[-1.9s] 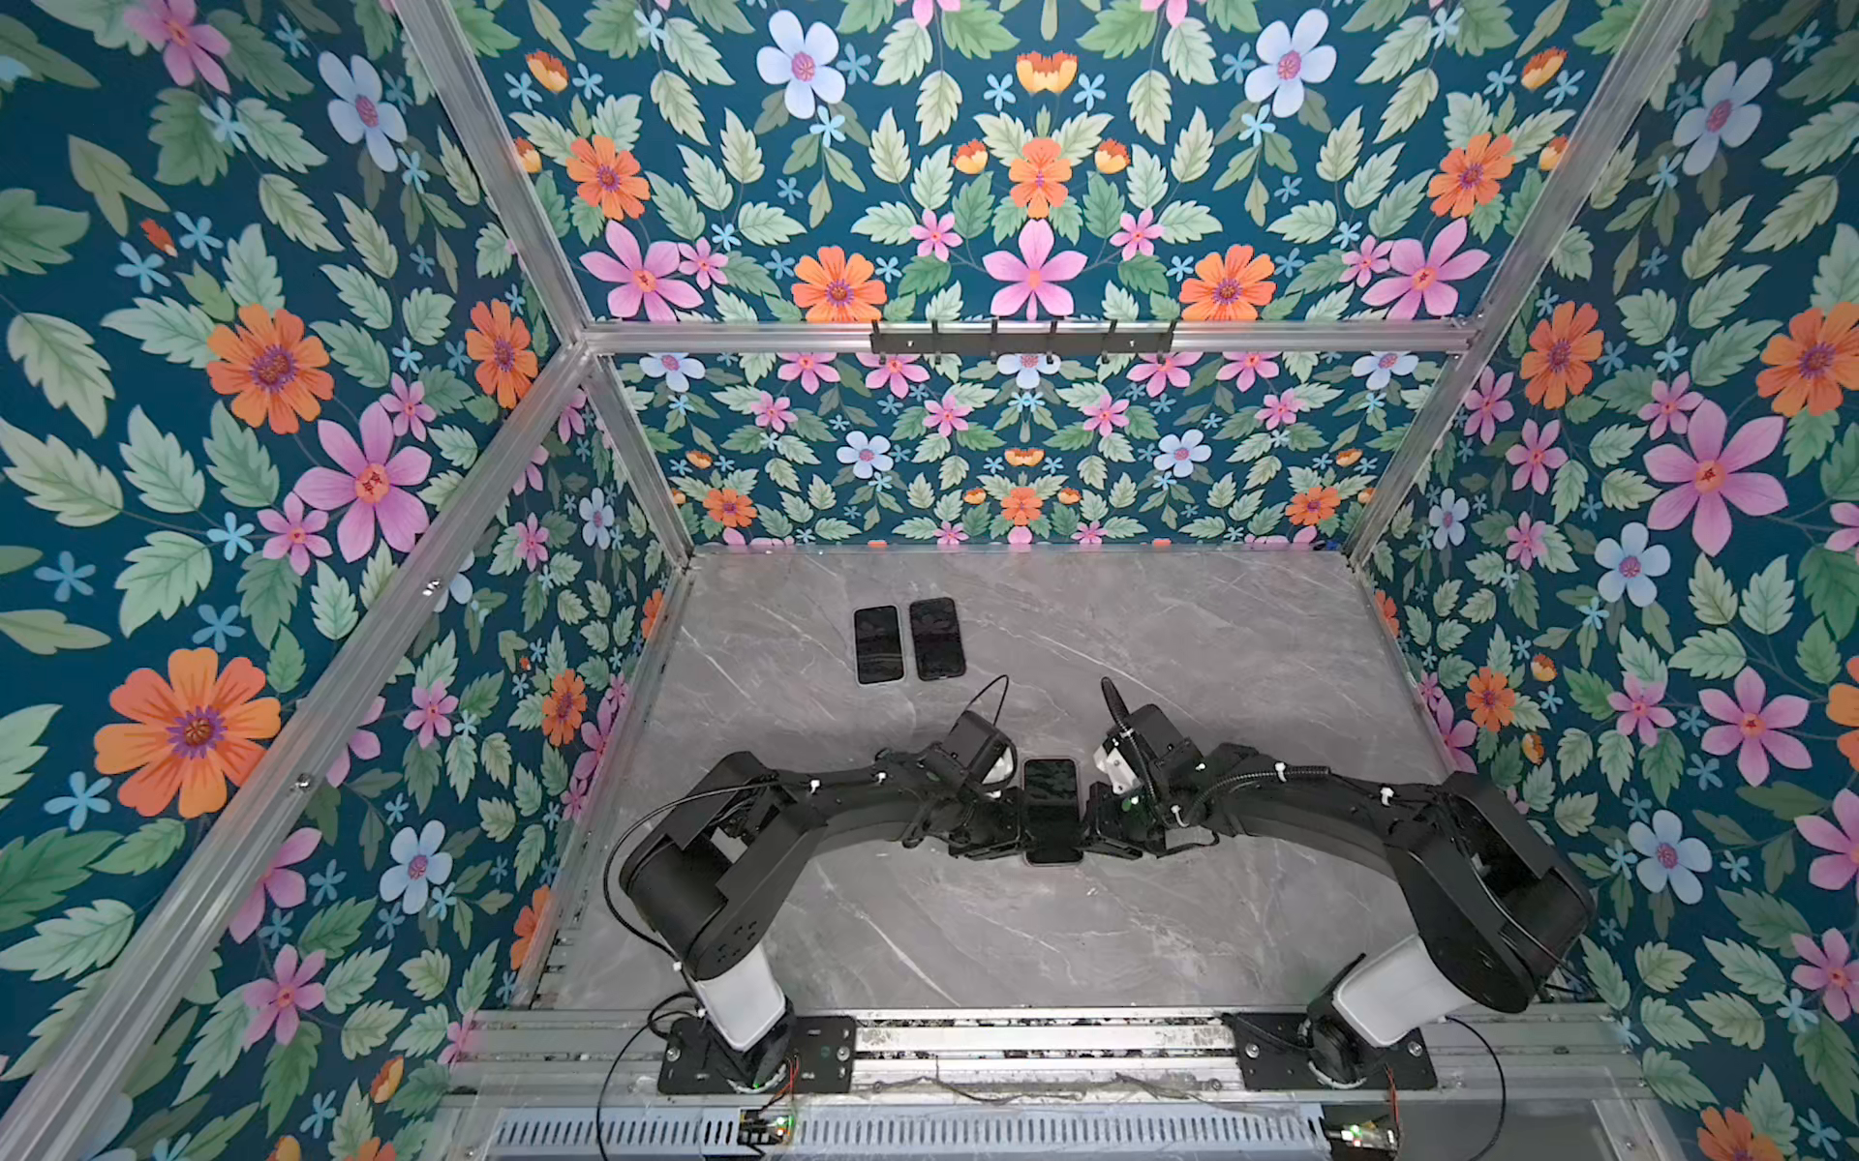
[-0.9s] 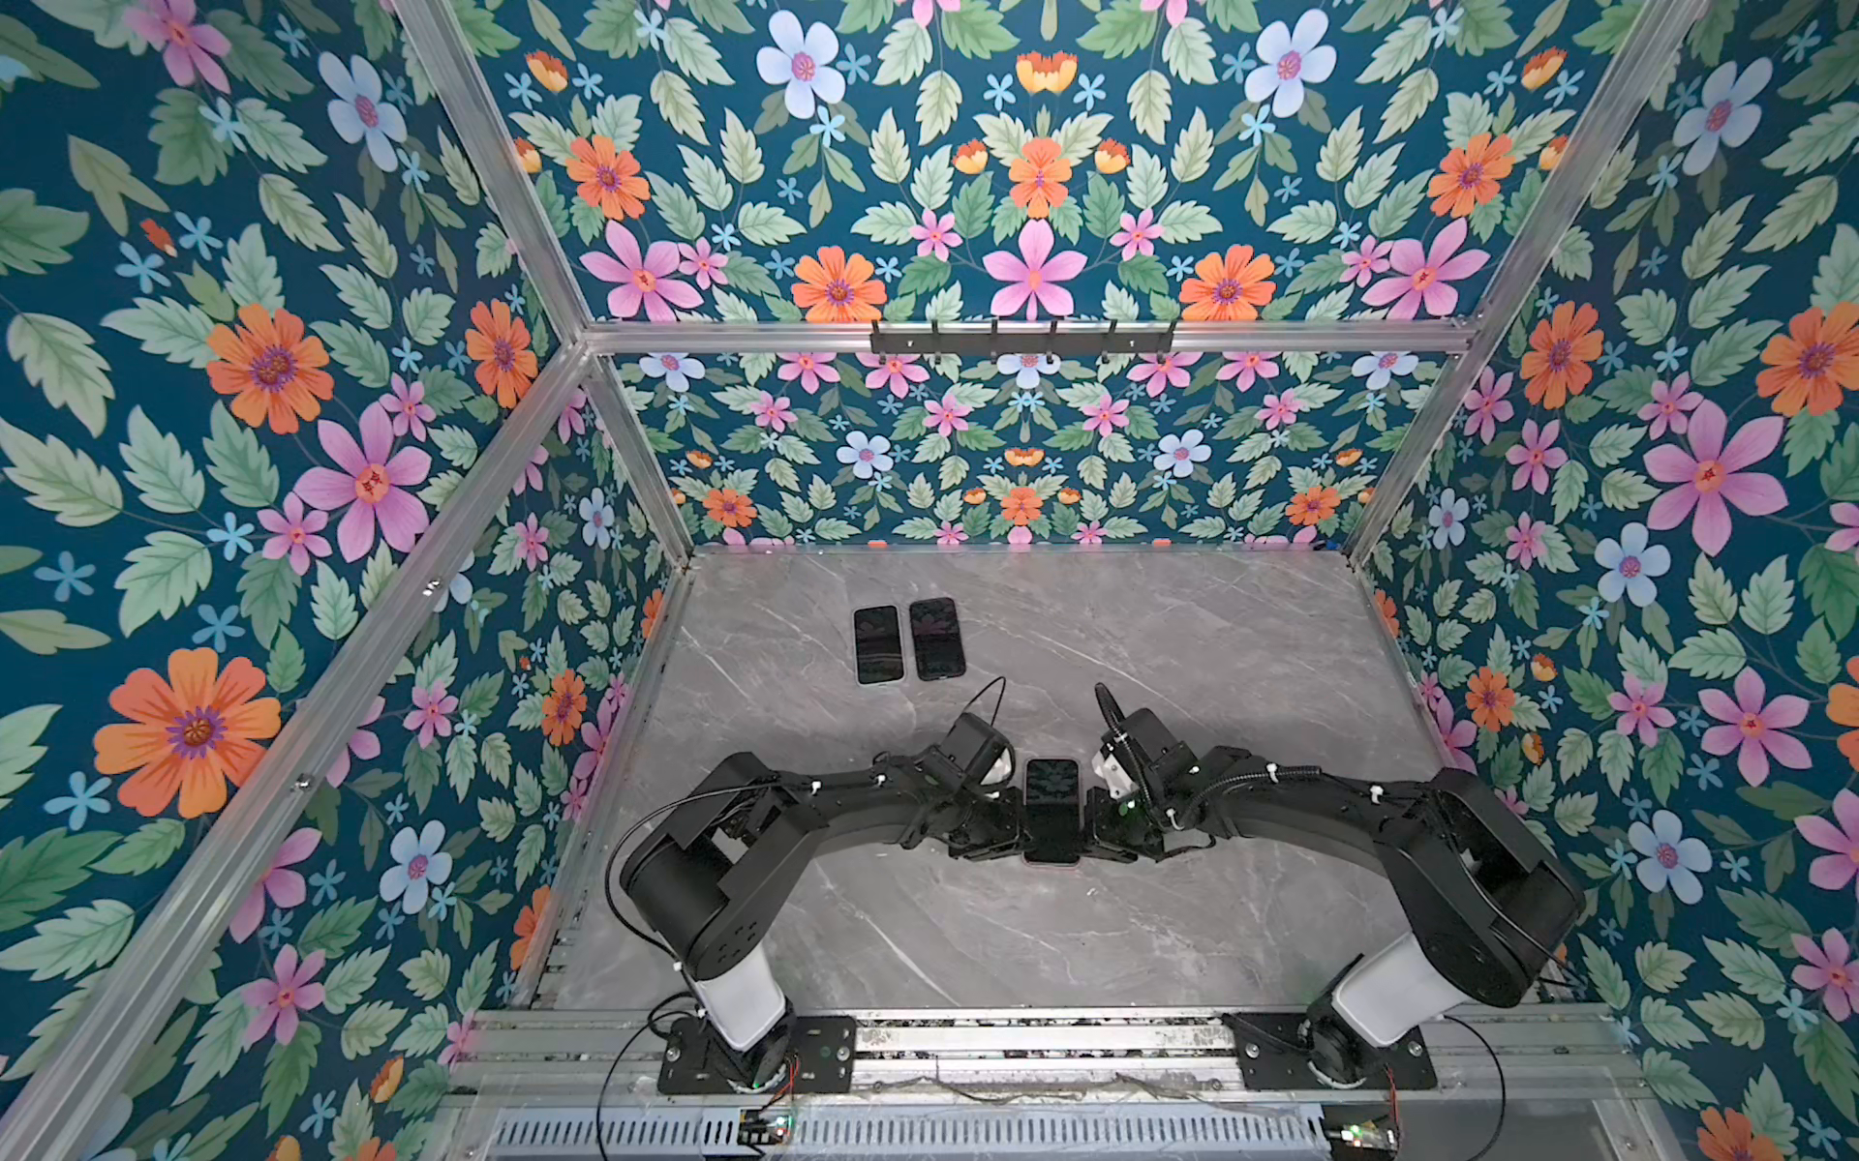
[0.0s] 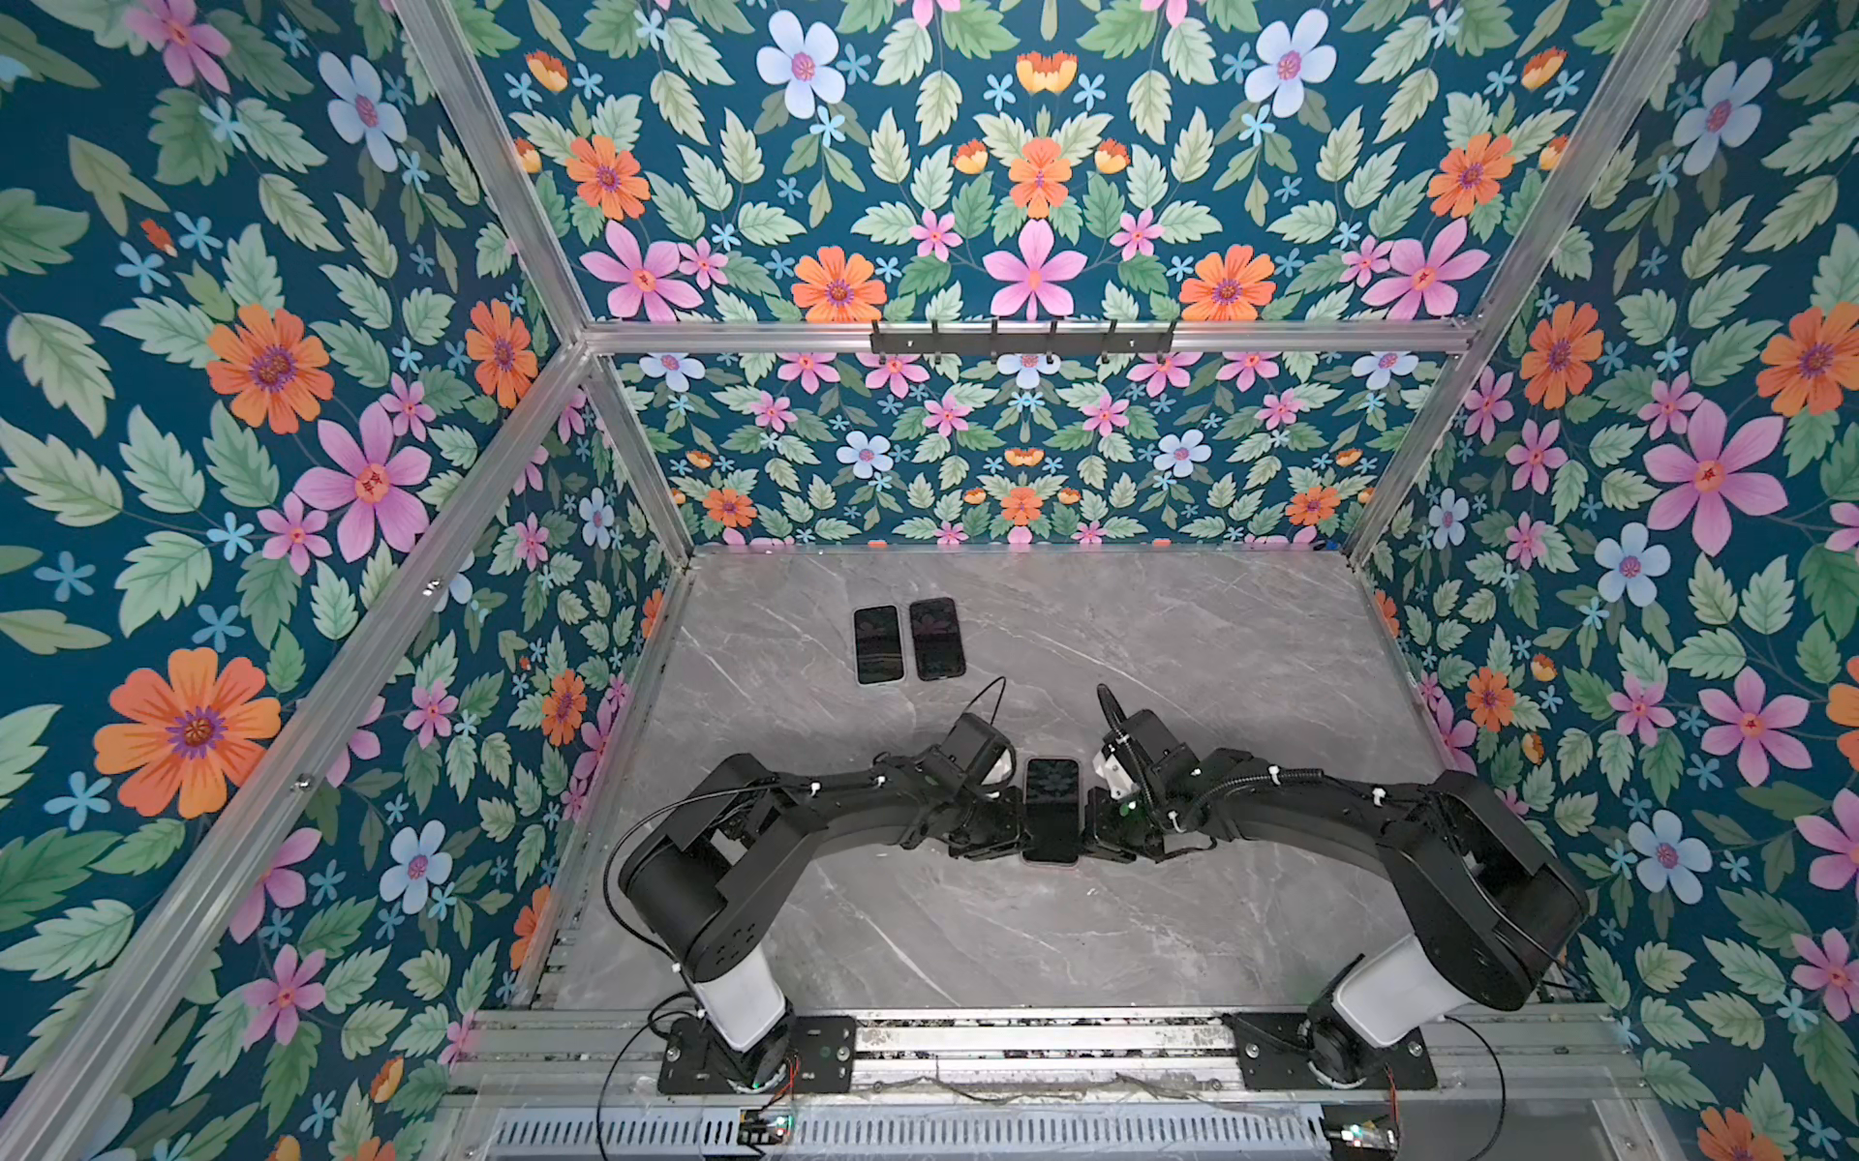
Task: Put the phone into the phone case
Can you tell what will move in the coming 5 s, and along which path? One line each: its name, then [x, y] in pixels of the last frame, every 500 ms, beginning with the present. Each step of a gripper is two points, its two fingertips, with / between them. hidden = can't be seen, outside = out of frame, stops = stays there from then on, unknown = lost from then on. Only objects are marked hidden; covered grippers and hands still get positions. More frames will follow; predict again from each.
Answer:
robot's left gripper: [1026, 848]/[1040, 844] [1021, 846]/[1044, 841] [1017, 861]/[1043, 854] [1025, 863]/[1043, 858] [1019, 850]/[1037, 845] [1022, 860]/[1042, 853] [1030, 862]/[1040, 859] [1031, 862]/[1037, 860] [1009, 809]/[1031, 803] [1016, 775]/[1039, 769] [1027, 781]/[1041, 777]
robot's right gripper: [1074, 855]/[1075, 855] [1081, 841]/[1082, 842] [1078, 856]/[1083, 858] [1076, 859]/[1077, 860] [1081, 842]/[1087, 843] [1077, 851]/[1092, 856] [1075, 855]/[1087, 859] [1081, 857]/[1087, 859] [1082, 805]/[1097, 810] [1073, 767]/[1088, 772] [1071, 769]/[1083, 774]

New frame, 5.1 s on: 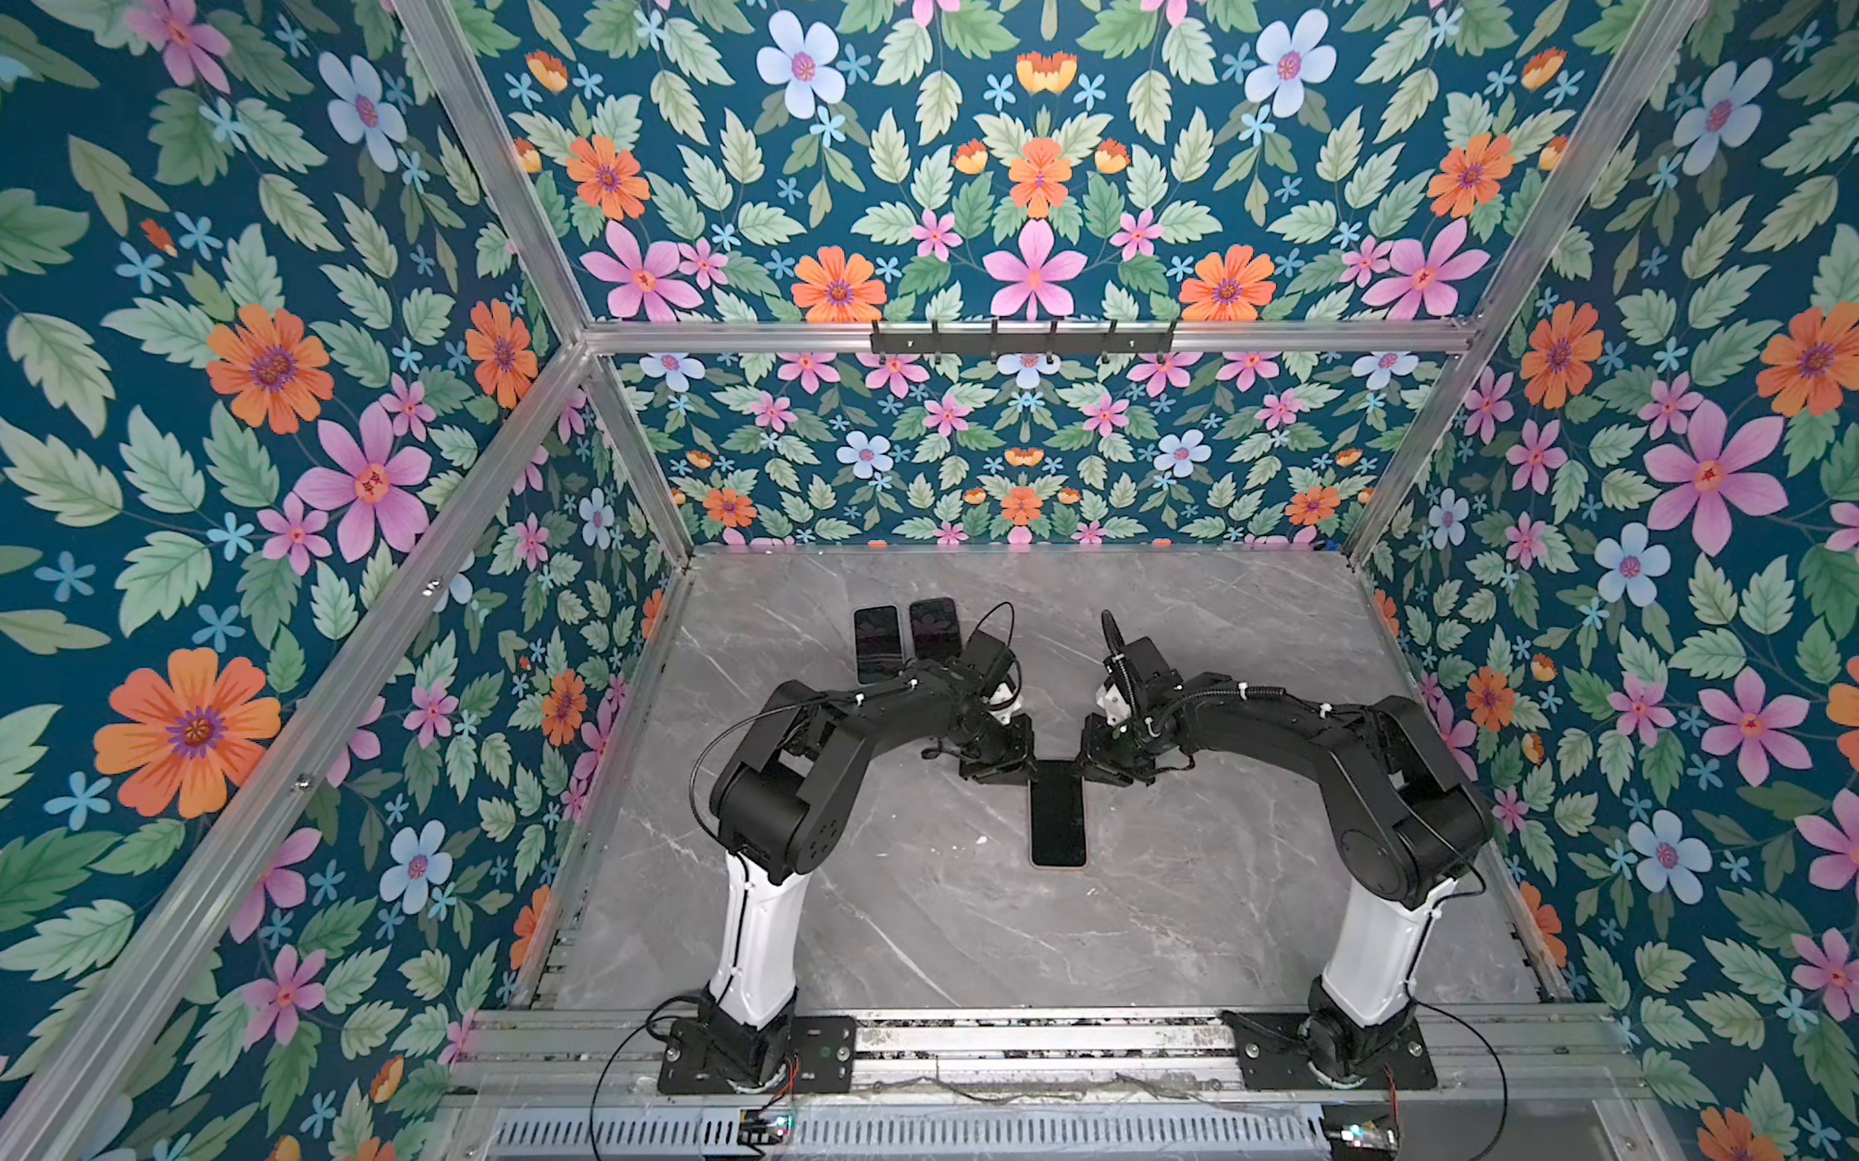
black smartphone: [1057, 813] [1057, 813] [1057, 813] [1057, 813] [1057, 813] [1059, 813] [1057, 812] [1051, 810] [1031, 731] [1014, 668] [1007, 656]
thin phone case: [1057, 813] [1057, 813] [1057, 813] [1057, 813] [1057, 813] [1059, 814] [1057, 815] [1051, 813] [1031, 734] [1014, 670] [1007, 658]
robot's left gripper: [1029, 781]/[1040, 778] [1030, 783]/[1038, 780] [1016, 782]/[1051, 779] [1023, 794]/[1080, 791] [1025, 810]/[1086, 808] [1031, 815]/[1085, 814] [1032, 814]/[1084, 813] [1024, 811]/[1076, 810] [1007, 732]/[1057, 729] [990, 663]/[1038, 659] [987, 638]/[1033, 635]
robot's right gripper: [1072, 770]/[1082, 775] [1077, 772]/[1081, 774] [1096, 768]/[1123, 778] [1122, 801]/[1174, 817] [1125, 802]/[1177, 818] [1122, 800]/[1173, 816] [1124, 798]/[1176, 814] [1122, 788]/[1174, 804] [1121, 782]/[1173, 797] stops

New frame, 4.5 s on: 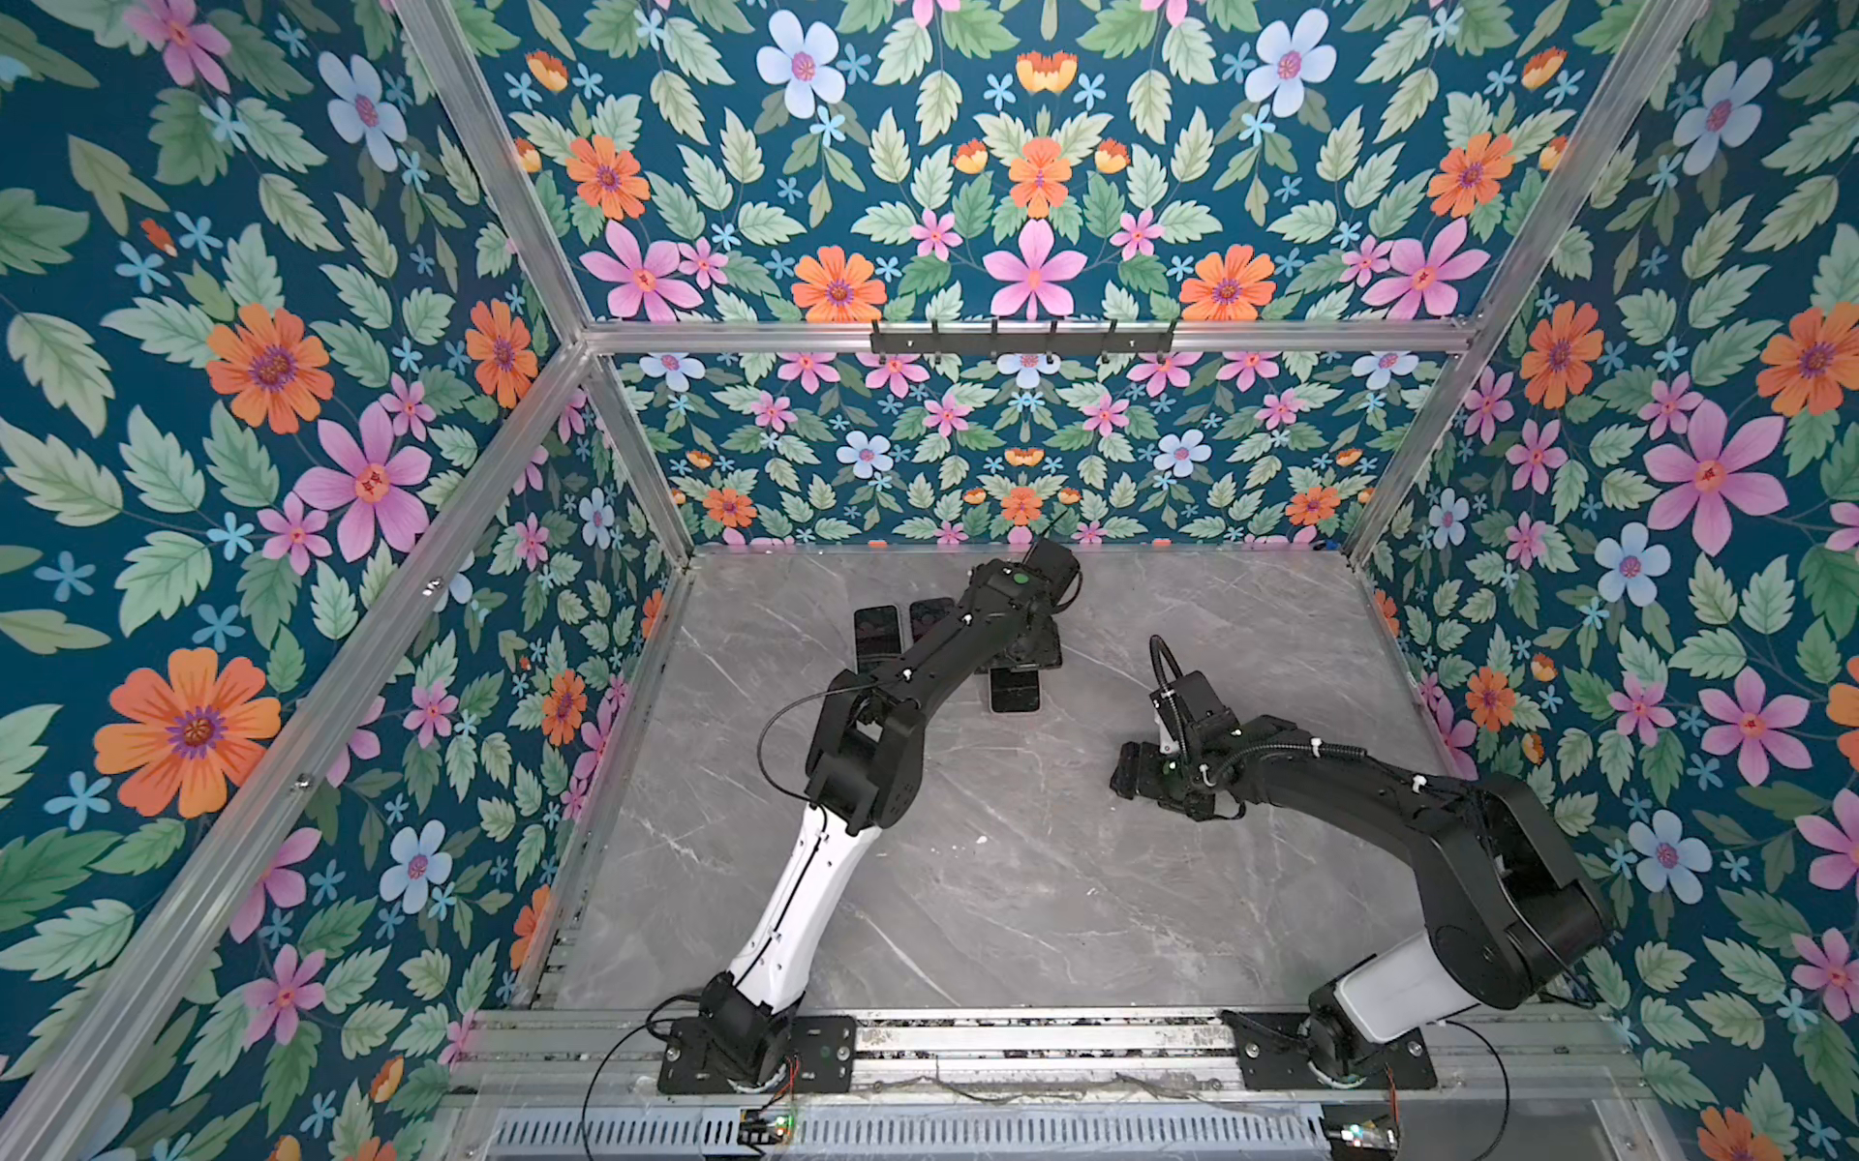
black smartphone: [1014, 668] [1007, 656] [1001, 645] [995, 635] stops
thin phone case: [1014, 670] [1007, 658] [1001, 646] [995, 635] stops
robot's left gripper: [990, 663]/[1038, 659] [987, 638]/[1033, 635] [978, 626]/[1023, 623] [972, 624]/[1016, 620] [962, 632]/[1005, 626] [961, 633]/[1006, 626] [972, 620]/[1023, 611] [951, 628]/[1015, 625] [870, 707]/[936, 711] [832, 740]/[888, 741] [757, 718]/[817, 712]
robot's right gripper: [1113, 784]/[1164, 799] [1110, 782]/[1161, 795] [1108, 775]/[1159, 788] [1107, 776]/[1156, 789] [1108, 780]/[1159, 793] [1108, 780]/[1159, 793] [1109, 775]/[1159, 788] [1170, 714]/[1228, 719] [1230, 728]/[1298, 732] [1240, 731]/[1310, 734] [1234, 720]/[1300, 722]

